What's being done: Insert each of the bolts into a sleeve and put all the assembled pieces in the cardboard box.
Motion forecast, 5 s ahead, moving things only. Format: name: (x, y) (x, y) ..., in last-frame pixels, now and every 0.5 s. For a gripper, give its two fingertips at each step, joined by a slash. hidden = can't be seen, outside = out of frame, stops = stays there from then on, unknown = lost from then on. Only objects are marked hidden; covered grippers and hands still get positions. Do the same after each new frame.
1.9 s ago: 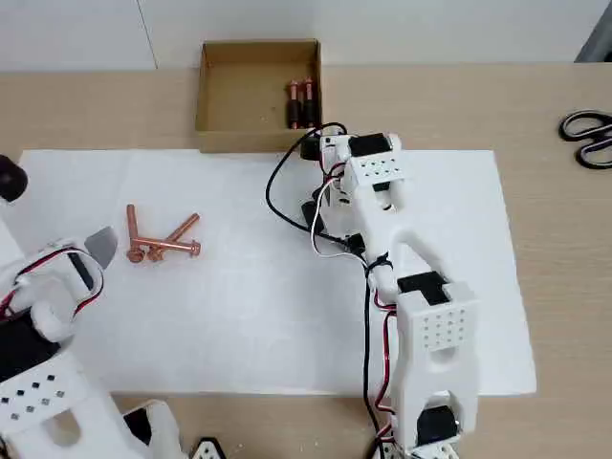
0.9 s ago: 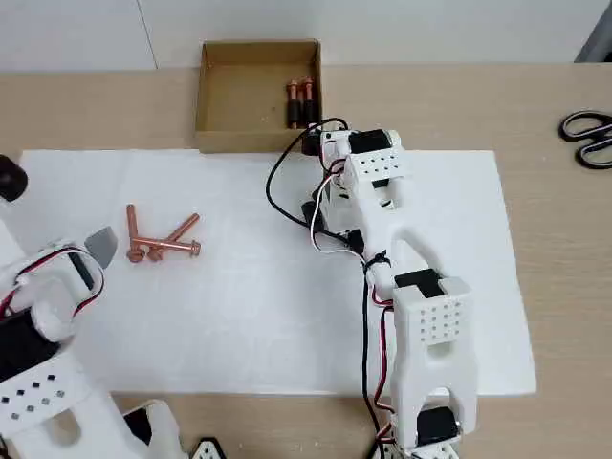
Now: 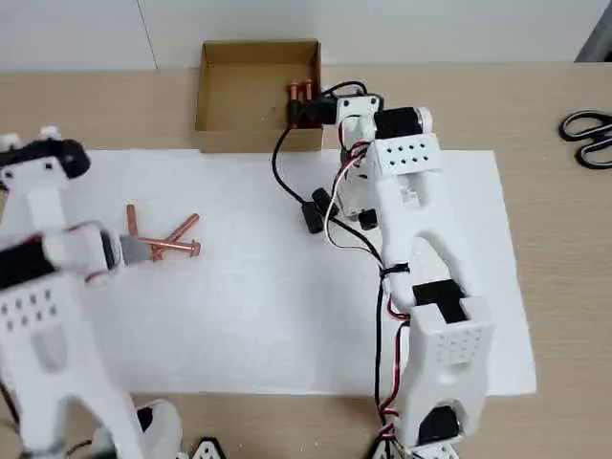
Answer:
copper bolt: (167, 245) (167, 245) (167, 245) (167, 245) (165, 246) (177, 233) (177, 229) (182, 237) (191, 241) (199, 245) (207, 247)
copper bolt: (173, 238) (173, 238) (173, 238) (174, 238) (179, 239) (180, 238) (183, 233) (189, 234) hidden hidden hidden
left gripper: (103, 247)/(151, 252) (125, 220)/(166, 226) (158, 222)/(190, 250) (163, 231)/(178, 255) (172, 237)/(179, 251) (180, 225)/(188, 235) (179, 216)/(191, 224) (180, 224)/(200, 229) (187, 227)/(209, 233) (195, 231)/(218, 238) (201, 233)/(224, 241)

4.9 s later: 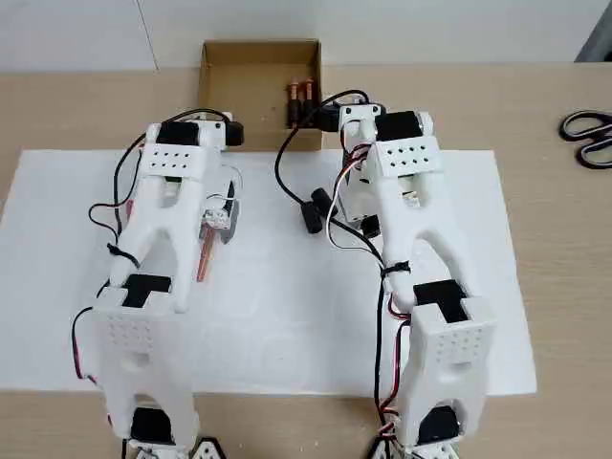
copper bolt: (207, 248) (208, 246) (210, 245) (212, 244) (213, 245) (215, 243) (216, 242) (216, 242) (208, 221) (199, 195) (185, 189)
left gripper: (201, 233)/(225, 242) (203, 233)/(223, 240) (205, 232)/(222, 237) (207, 232)/(221, 235) (208, 232)/(223, 236) (210, 229)/(226, 233) (211, 228)/(226, 232) (211, 228)/(226, 232) (203, 208)/(218, 210) (192, 183)/(208, 184) (173, 176)/(191, 176)
right gripper: (359, 217)/(377, 213) (359, 217)/(377, 213) (359, 217)/(377, 213) (359, 217)/(377, 213) (359, 217)/(377, 213) (359, 217)/(377, 213) (359, 217)/(377, 213) (359, 217)/(377, 213) (371, 197)/(391, 194) (387, 172)/(409, 169) (409, 201)/(433, 195)

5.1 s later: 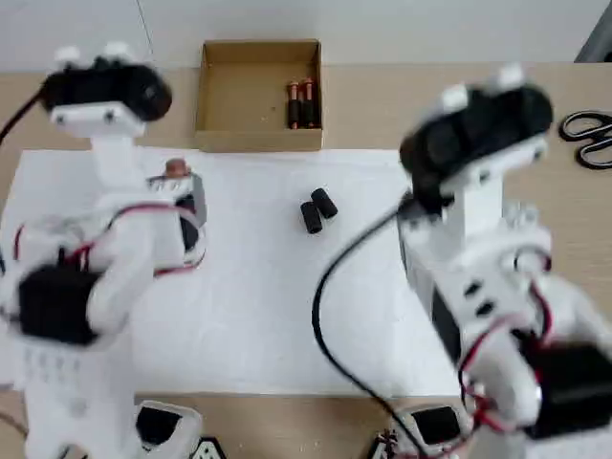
copper bolt: (182, 188) (210, 198) (249, 209) (276, 224) (293, 235) (294, 243) (295, 251) (297, 263) (300, 273) (312, 275) (350, 254)
black sleeve: hidden hidden (333, 262) (318, 270) (309, 276) (308, 277) (308, 279) (306, 280) (305, 282) (306, 283) hidden
left gripper: (169, 176)/(187, 175) (194, 178)/(212, 173) (231, 189)/(251, 186) (263, 204)/(282, 202) (283, 217)/(302, 216) (284, 225)/(303, 225) (285, 234)/(305, 233) (286, 247)/(306, 248) (288, 257)/(308, 262) (280, 259)/(301, 269) (225, 251)/(259, 249)
right gripper: (413, 209)/(438, 203) (366, 244)/(387, 236) (323, 264)/(343, 255) (308, 274)/(328, 264) (299, 281)/(318, 269) (299, 282)/(318, 270) (299, 283)/(318, 271) (297, 284)/(317, 272) (297, 284)/(316, 273) (305, 281)/(325, 270) (341, 258)/(362, 250)

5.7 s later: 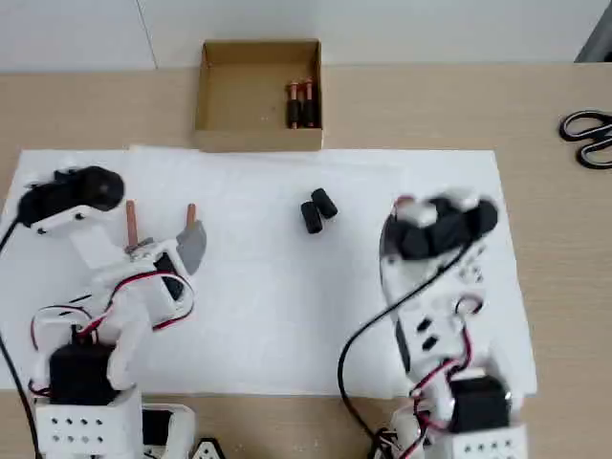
copper bolt: (404, 225) (359, 178) (315, 131) (277, 97) (276, 107) hidden hidden hidden (276, 108) stops
left gripper: (148, 240)/(200, 221) (148, 240)/(200, 225) (147, 241)/(199, 229) (146, 241)/(199, 232) stops
right gripper: (391, 228)/(414, 222) (348, 182)/(368, 176) (304, 136)/(323, 131) (269, 102)/(285, 98) (268, 114)/(286, 110) (271, 98)/(296, 91) (285, 102)/(310, 96) (299, 106)/(324, 101) (308, 124)/(332, 119) (300, 161)/(325, 155) (292, 197)/(318, 188)

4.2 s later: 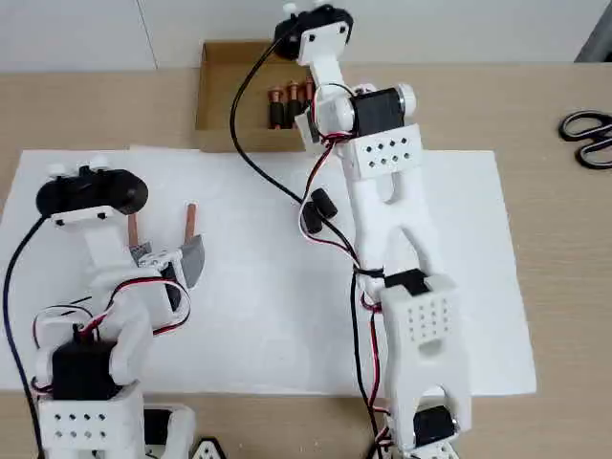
black sleeve: (312, 217) (312, 217) (312, 217) (310, 218) (308, 219) (305, 221) (305, 222) (323, 261) (324, 261) (325, 262) (330, 259)
right gripper: (308, 140)/(333, 134) (295, 176)/(320, 169) (290, 210)/(317, 200) (294, 220)/(321, 209) (295, 222)/(318, 212) (294, 219)/(312, 212) (294, 219)/(312, 212) (312, 258)/(330, 251) (312, 259)/(331, 251) (313, 259)/(331, 251) (318, 256)/(337, 249)

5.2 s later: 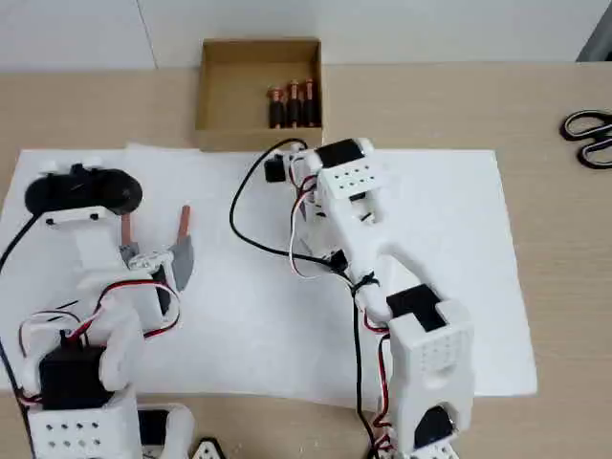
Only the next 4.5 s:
copper bolt: (126, 230) (126, 230) (126, 230) (123, 230) (119, 230) (116, 229) (122, 219) (139, 225) (148, 229) (149, 226)
black sleeve: (335, 256) (357, 232) (372, 224) stops
left gripper: (136, 244)/(189, 235) (124, 226)/(175, 223) (109, 232)/(150, 233) (110, 235)/(140, 236) (112, 238)/(130, 239) (109, 237)/(125, 238) (112, 225)/(126, 231) (122, 227)/(131, 238) (129, 229)/(135, 245) (125, 213)/(134, 234)
right gripper: (323, 253)/(341, 247) (346, 230)/(364, 224) (361, 222)/(380, 216) stops

